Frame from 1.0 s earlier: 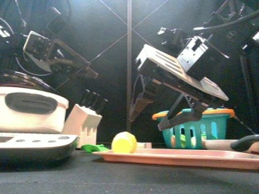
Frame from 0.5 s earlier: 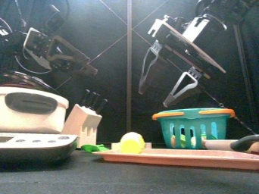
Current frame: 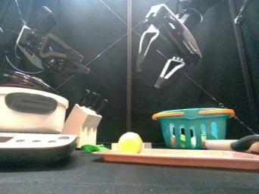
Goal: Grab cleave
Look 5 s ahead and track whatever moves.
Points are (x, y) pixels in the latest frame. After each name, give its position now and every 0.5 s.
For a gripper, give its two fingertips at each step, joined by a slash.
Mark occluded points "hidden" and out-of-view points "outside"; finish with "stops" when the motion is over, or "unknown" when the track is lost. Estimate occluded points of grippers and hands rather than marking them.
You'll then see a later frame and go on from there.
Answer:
toy cleaver with black handle: (80, 112) (80, 112) (80, 112) (80, 112) (80, 112) (80, 112) (80, 112) (80, 112) (80, 111) (81, 111) (81, 106)
left gripper: (82, 58)/(89, 71) (72, 53)/(77, 69) (71, 62)/(73, 76) (66, 69)/(63, 83) (66, 70)/(63, 83) (66, 70)/(63, 83) (66, 70)/(63, 83) (66, 70)/(63, 83) (65, 73)/(62, 85) (64, 75)/(62, 87) (64, 76)/(61, 89)
right gripper: (138, 71)/(157, 87) (127, 49)/(139, 62) (105, 58)/(117, 70) (84, 69)/(96, 81) (79, 80)/(91, 88) (81, 89)/(90, 95) (83, 96)/(89, 99) (84, 97)/(88, 99) (84, 96)/(88, 98) (85, 95)/(88, 98) (85, 91)/(88, 93)

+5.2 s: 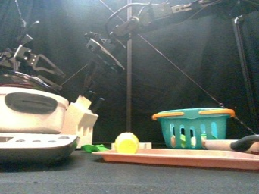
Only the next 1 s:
toy cleaver with black handle: (81, 102) (81, 99) (88, 91)
right gripper: (84, 87)/(87, 89) (85, 83)/(88, 85) (91, 75)/(95, 77)

